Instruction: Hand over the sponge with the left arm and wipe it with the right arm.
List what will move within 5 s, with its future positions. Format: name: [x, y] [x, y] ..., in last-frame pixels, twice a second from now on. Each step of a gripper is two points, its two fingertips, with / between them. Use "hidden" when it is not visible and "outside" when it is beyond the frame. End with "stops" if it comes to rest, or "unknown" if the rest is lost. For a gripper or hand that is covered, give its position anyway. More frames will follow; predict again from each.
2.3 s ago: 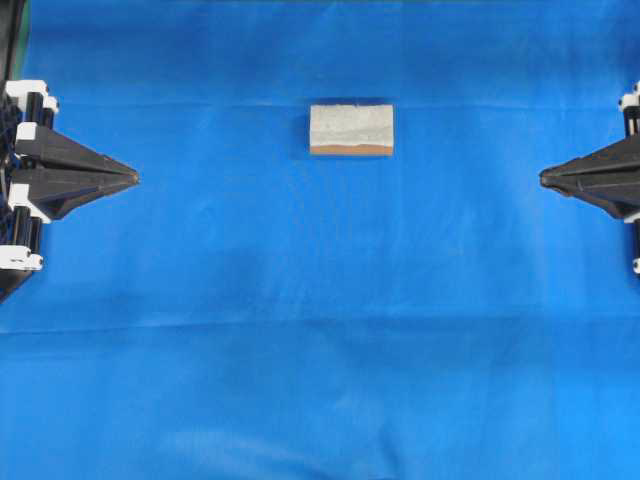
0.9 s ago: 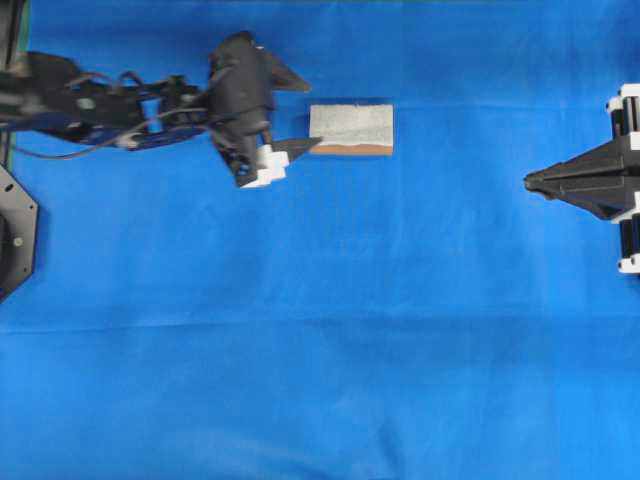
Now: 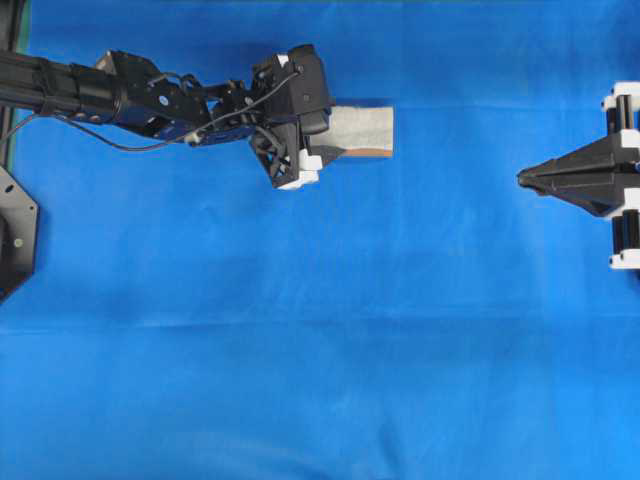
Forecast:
grey and orange sponge: [351, 131] [351, 130] [352, 157] [352, 197] [350, 198] [349, 198] [348, 197] [349, 197] [352, 196] [354, 195] [352, 209]
robot's left gripper: [333, 99]/[343, 153] [331, 112]/[337, 140] [337, 137]/[342, 170] [339, 175]/[344, 208] [337, 177]/[341, 210] [337, 177]/[341, 210] [337, 178]/[341, 209] [338, 183]/[341, 208] [341, 176]/[344, 212] [279, 154]/[282, 228] [266, 149]/[269, 225]
robot's right gripper: [528, 190]/[527, 168] [527, 190]/[526, 168] [525, 178]/[525, 156] [499, 178]/[499, 156] [413, 216]/[415, 141] [368, 219]/[372, 144] [359, 234]/[364, 164] [360, 216]/[361, 180] [362, 211]/[363, 184] [379, 209]/[380, 181] [370, 217]/[371, 190]

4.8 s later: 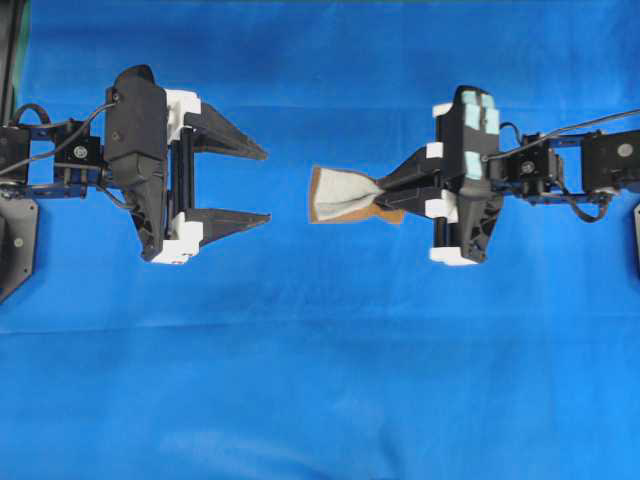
grey and orange sponge: [354, 195] [350, 233] [346, 216] [350, 161] [346, 178] [340, 219] [345, 181] [354, 138] [340, 247] [342, 252] [345, 220]
robot's left gripper: [267, 149]/[269, 224] [266, 149]/[268, 225] [265, 150]/[268, 225] [266, 151]/[268, 227] [266, 151]/[268, 227] [266, 152]/[268, 227] [267, 156]/[268, 231] [267, 158]/[267, 234] [267, 159]/[267, 234] stops
robot's right gripper: [376, 210]/[377, 182] [366, 243]/[366, 219] [362, 230]/[364, 207] [372, 140]/[378, 118] [362, 204]/[365, 181] [363, 300]/[361, 276] [366, 183]/[369, 160] [375, 148]/[380, 125] [368, 287]/[367, 263] [367, 278]/[366, 254] [369, 191]/[372, 168]

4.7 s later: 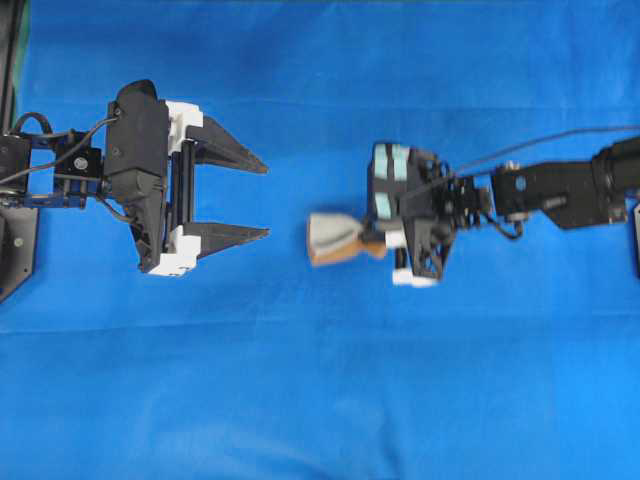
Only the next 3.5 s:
grey and orange sponge: [344, 239] [346, 211] [348, 188] [349, 192] [351, 196] stops
robot's left gripper: [267, 163]/[267, 239] [268, 164]/[267, 239] [268, 164]/[267, 239] [268, 164]/[267, 239] [268, 164]/[267, 240] [268, 164]/[267, 240] [242, 154]/[240, 233] [175, 148]/[170, 229]
robot's right gripper: [366, 236]/[366, 212] [369, 190]/[372, 167] [368, 194]/[371, 171] [369, 218]/[375, 158] [376, 209]/[382, 141] [385, 205]/[391, 134] [420, 190]/[428, 113] [536, 175]/[549, 92]

